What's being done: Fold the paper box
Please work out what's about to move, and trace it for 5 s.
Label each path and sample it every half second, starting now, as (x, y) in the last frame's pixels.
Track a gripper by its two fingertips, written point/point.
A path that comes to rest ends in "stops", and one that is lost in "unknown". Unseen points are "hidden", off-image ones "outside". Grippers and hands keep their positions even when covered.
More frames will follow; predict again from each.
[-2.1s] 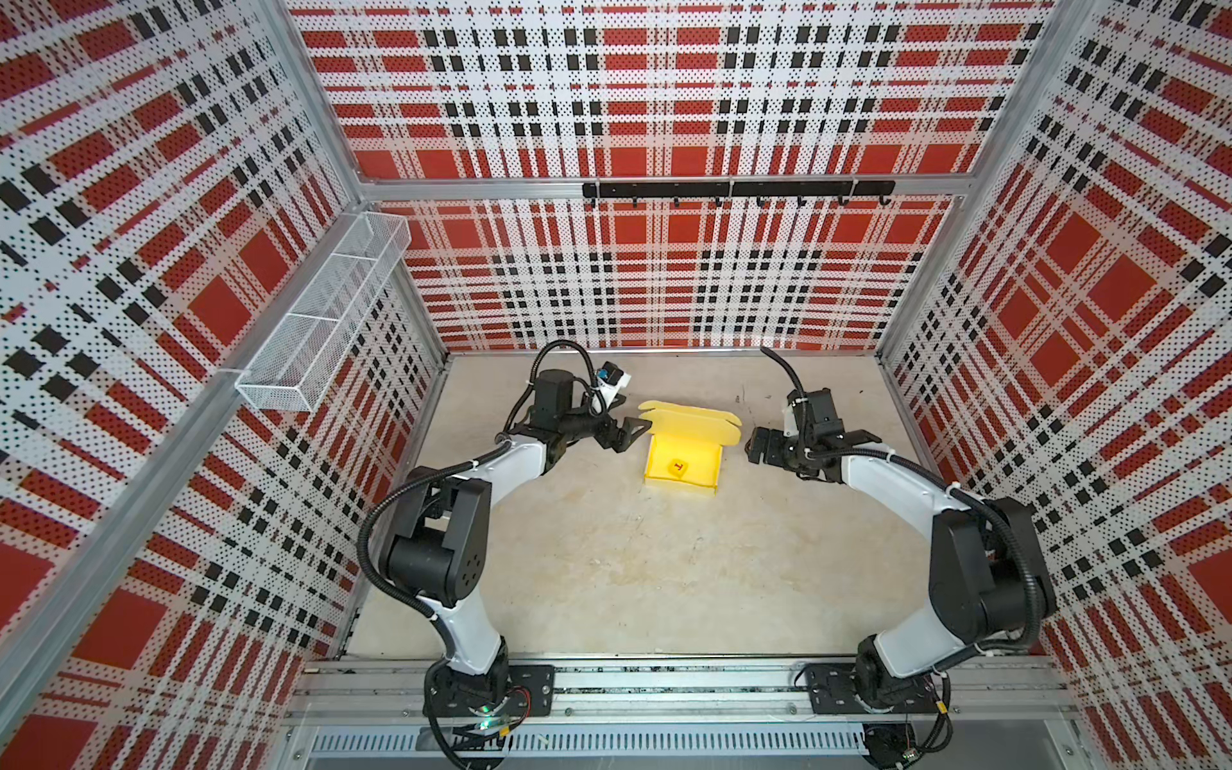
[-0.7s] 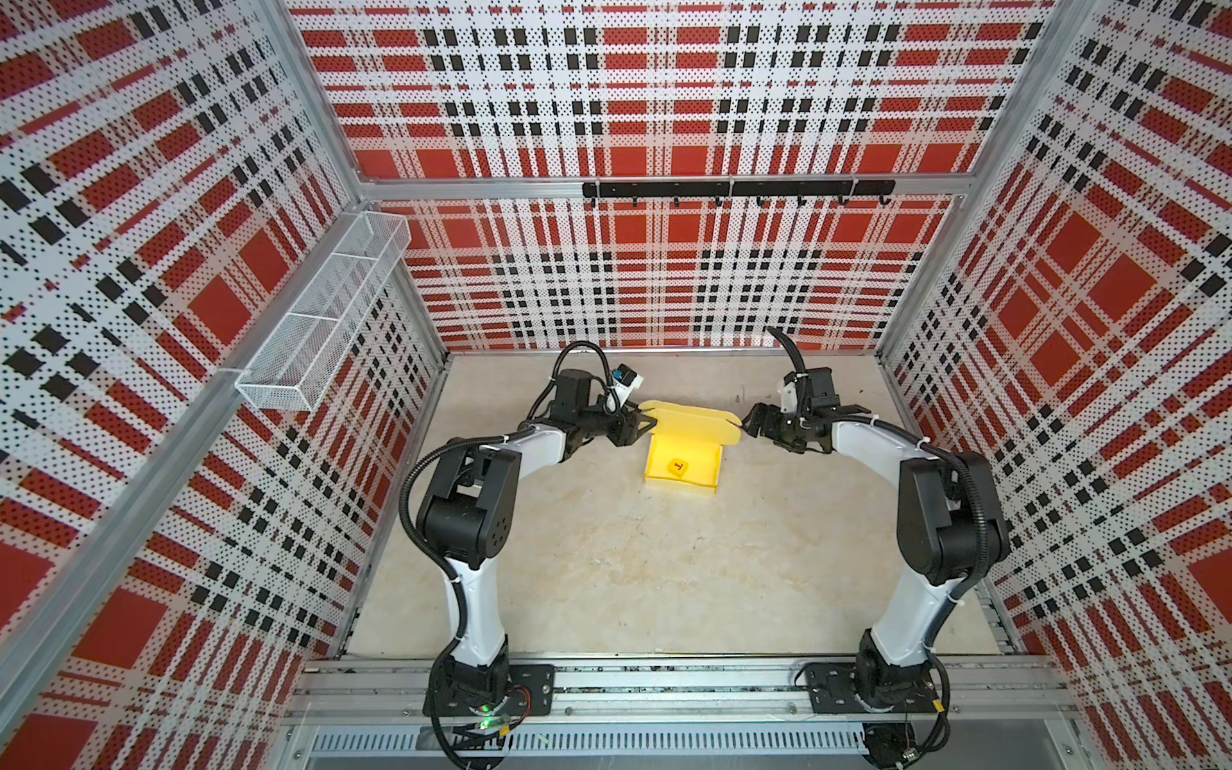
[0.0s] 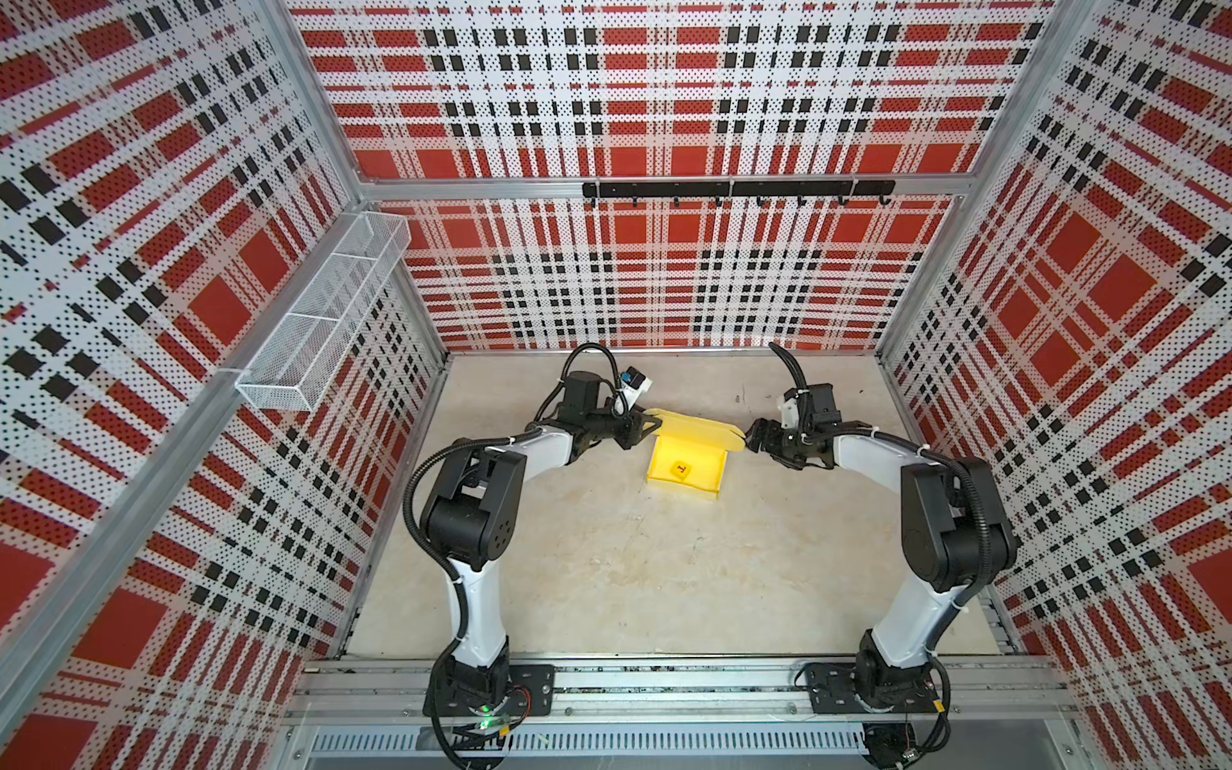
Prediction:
yellow paper box: (691, 449) (691, 449) (688, 449) (686, 451) (682, 457) (675, 461) stops
robot's right gripper: (742, 440)/(769, 453) (741, 439)/(768, 451) (740, 440)/(767, 453) (736, 452)/(763, 464) (730, 462)/(755, 471) (720, 465)/(740, 468) (715, 484)/(735, 482) (706, 491)/(724, 483) (686, 500)/(703, 485) (679, 502)/(695, 484) (691, 503)/(709, 484)

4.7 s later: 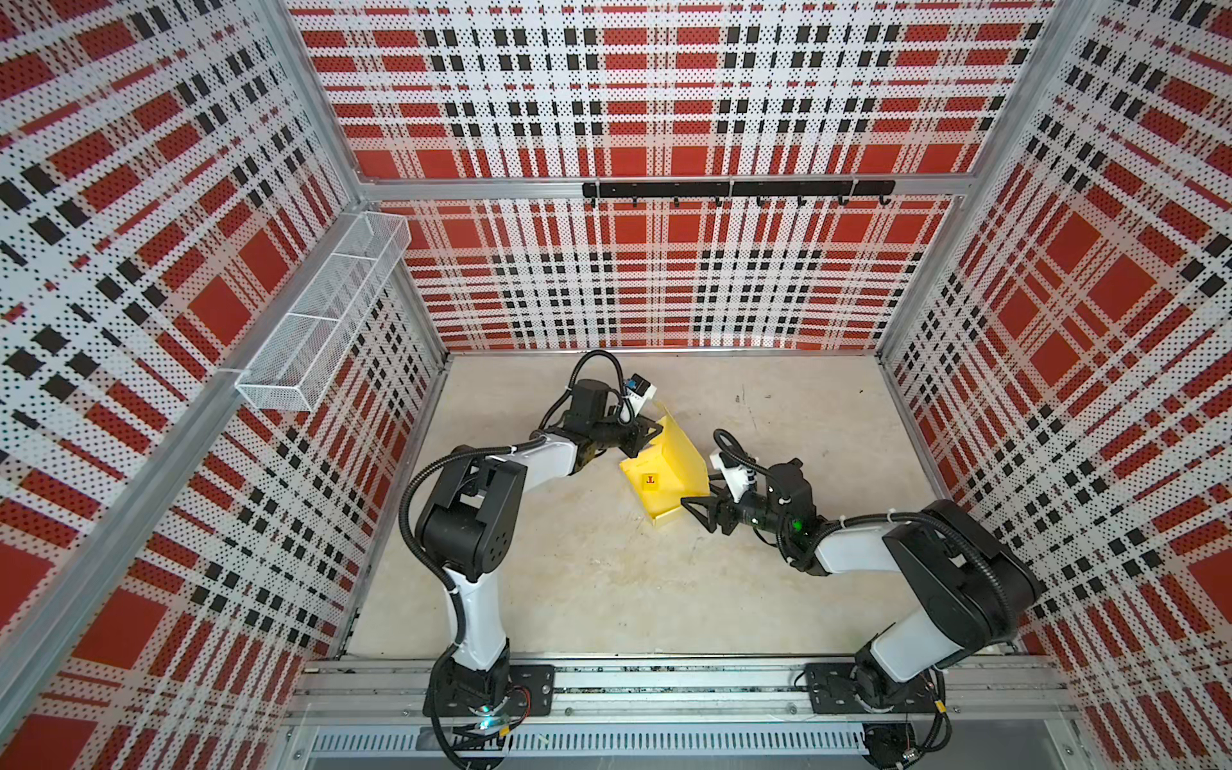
robot's left gripper: (659, 427)/(663, 429) (660, 428)/(663, 431) (662, 429)/(665, 432) (664, 430)/(667, 433) (667, 432)/(670, 435) (666, 432)/(670, 435) (659, 436)/(662, 438) (654, 439)/(657, 441) (652, 440)/(655, 442) (645, 443)/(647, 444) (639, 444)/(645, 447)
robot's right gripper: (681, 502)/(698, 483) (709, 504)/(724, 490) (744, 489)/(753, 485) (710, 501)/(721, 492) (687, 515)/(700, 499) (682, 502)/(692, 489) (685, 495)/(693, 485) (679, 496)/(685, 487) (675, 496)/(681, 489) (668, 497)/(674, 489) (664, 496)/(669, 488)

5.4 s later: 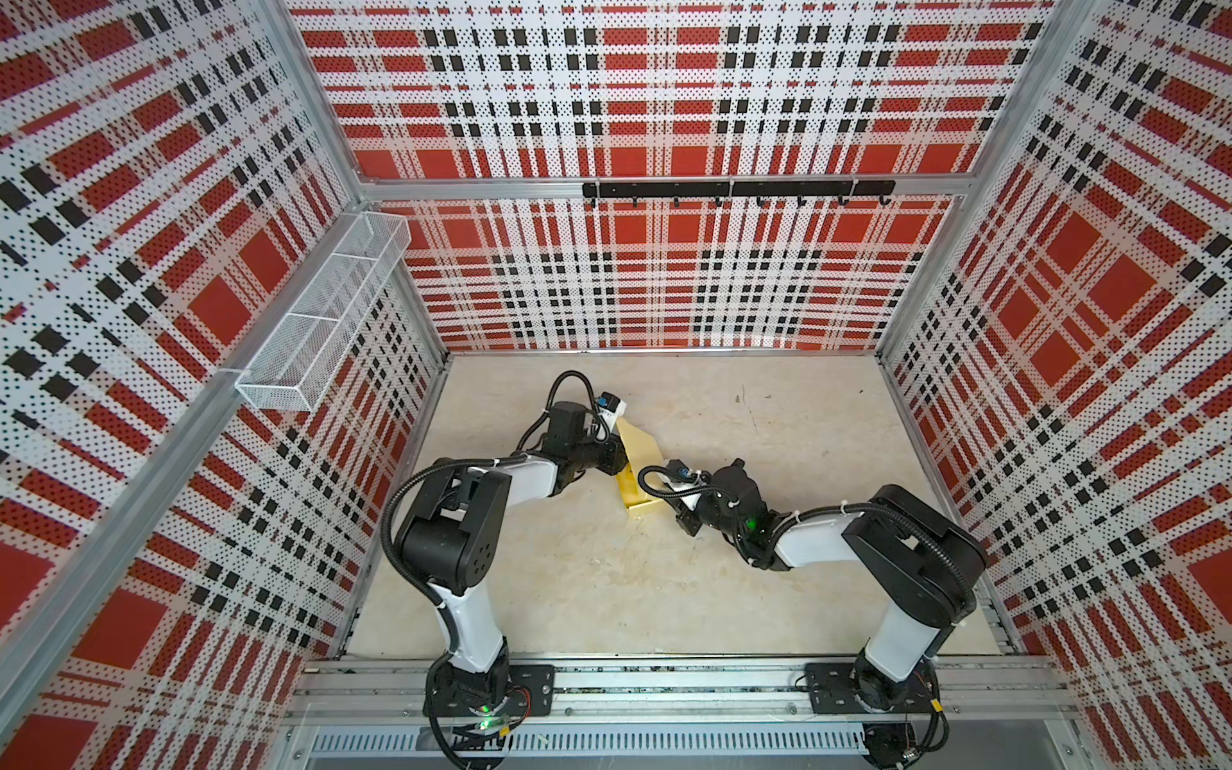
robot's left gripper: (629, 443)/(640, 448) (616, 440)/(632, 446) (609, 438)/(626, 444) (586, 420)/(607, 428) (566, 394)/(582, 413) (596, 414)/(604, 433) (605, 417)/(609, 426) (608, 423)/(609, 425) (610, 426)/(610, 426) stops

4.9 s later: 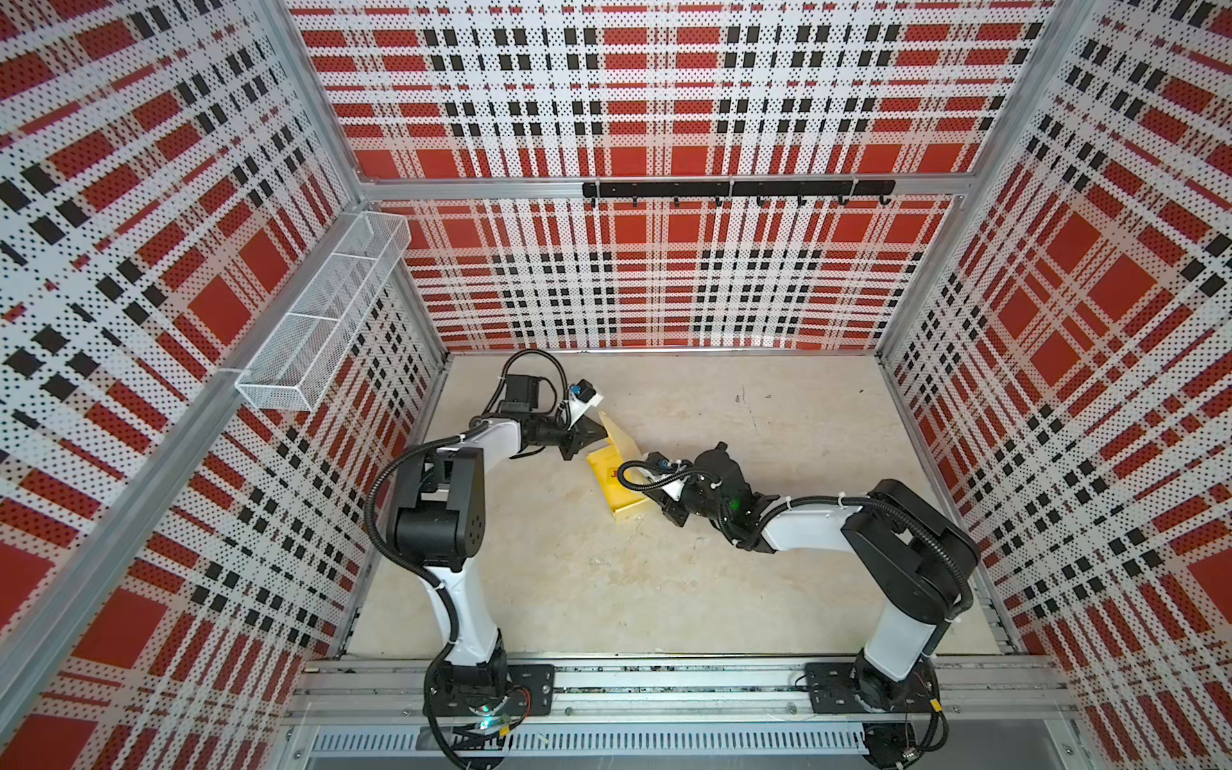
robot's left gripper: (610, 434)/(610, 434) (609, 434)/(609, 434) (603, 431)/(607, 439) (589, 429)/(596, 442) (583, 425)/(593, 445) (577, 430)/(588, 450) (565, 430)/(577, 452) (592, 410)/(603, 420) (590, 428)/(602, 434) (588, 441)/(600, 447) (588, 446)/(600, 452)

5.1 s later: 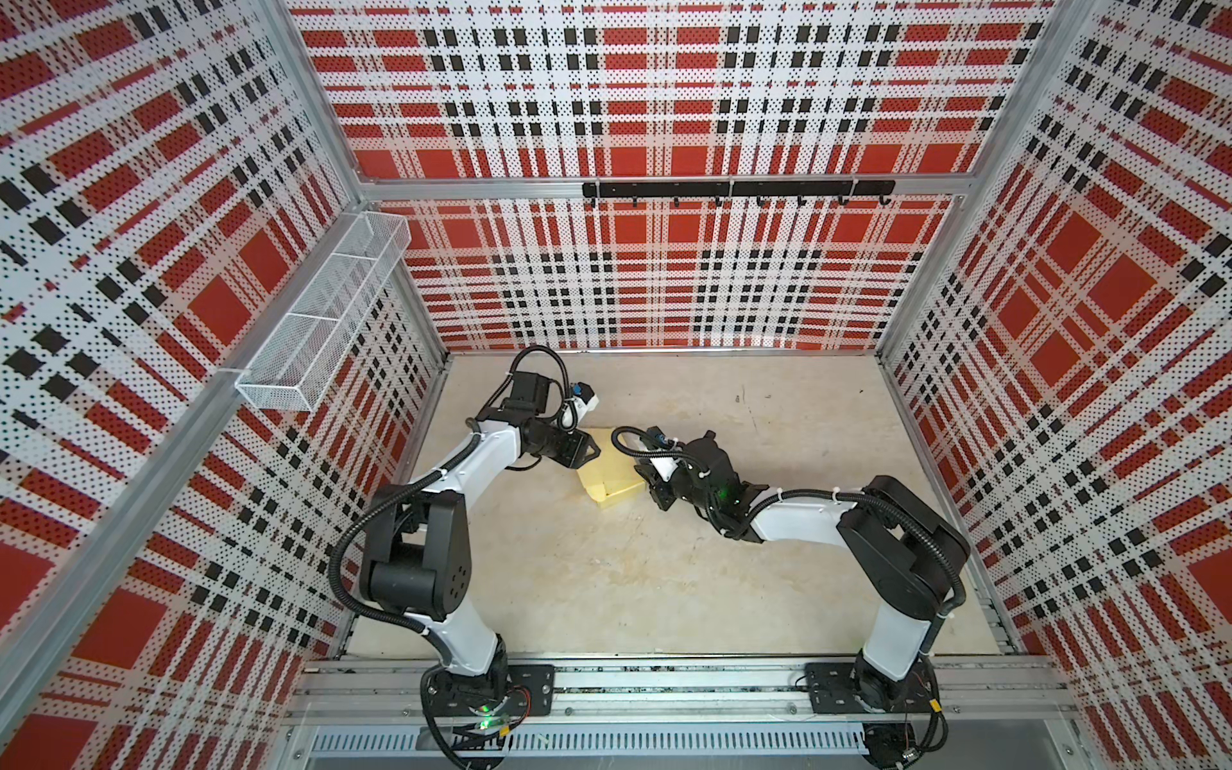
yellow paper box: (612, 466) (608, 468) (604, 471) (601, 473) (598, 475) (595, 476) (596, 477) (599, 479) (626, 490) (636, 492) (638, 492)
robot's left gripper: (588, 447)/(600, 453) (586, 450)/(598, 456) (586, 455)/(597, 460) (586, 458)/(598, 463) (589, 455)/(600, 460) (583, 432)/(596, 437) (580, 443)/(590, 447) (585, 449)/(593, 452) (612, 468)/(619, 470) (621, 467)/(635, 470) (614, 453)/(633, 459)
robot's right gripper: (635, 470)/(639, 465) (617, 469)/(619, 466) (602, 478)/(605, 475) (597, 477)/(599, 475) (598, 482)/(601, 480) (601, 488)/(603, 486) (607, 489)/(609, 487) (616, 489)/(618, 487) (628, 490)/(631, 488) (643, 504)/(646, 502) (660, 506)/(663, 504)

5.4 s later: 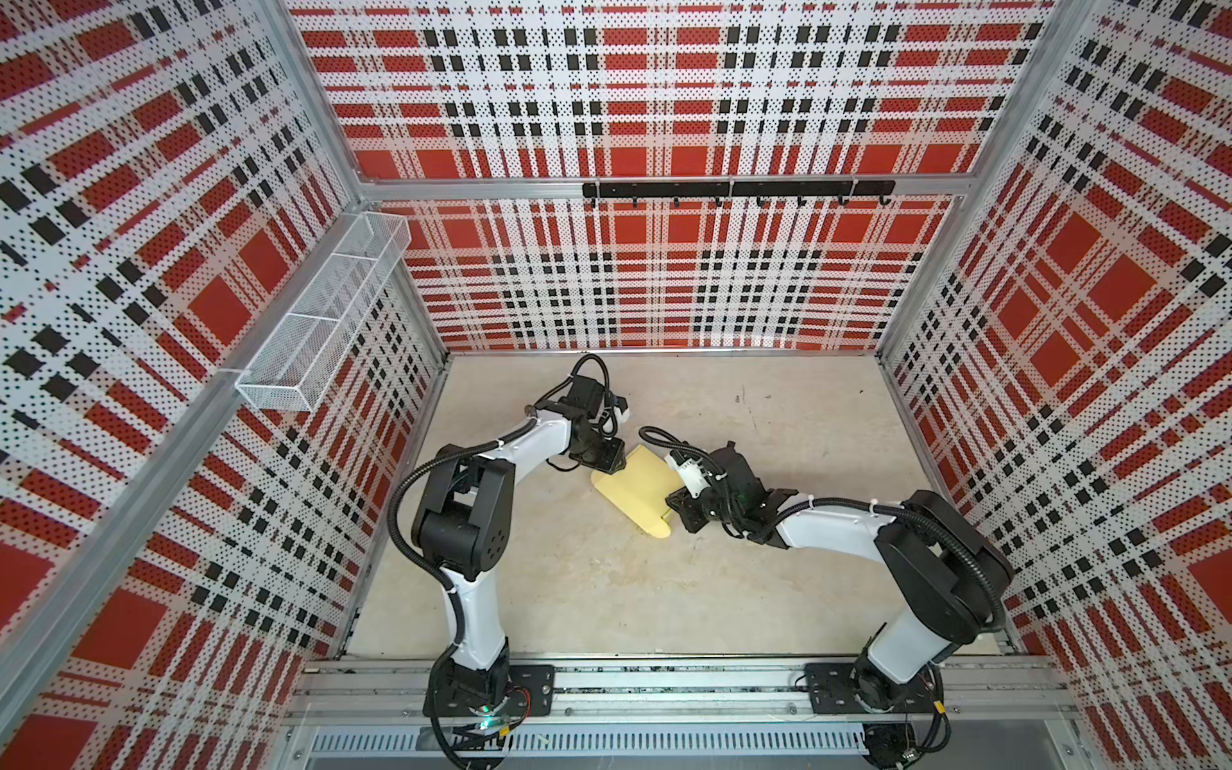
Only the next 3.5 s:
robot's right gripper: (667, 502)/(670, 500) (676, 491)/(691, 476) (695, 509)/(715, 466) (693, 517)/(696, 472) (679, 515)/(676, 473) (681, 510)/(675, 470) stops

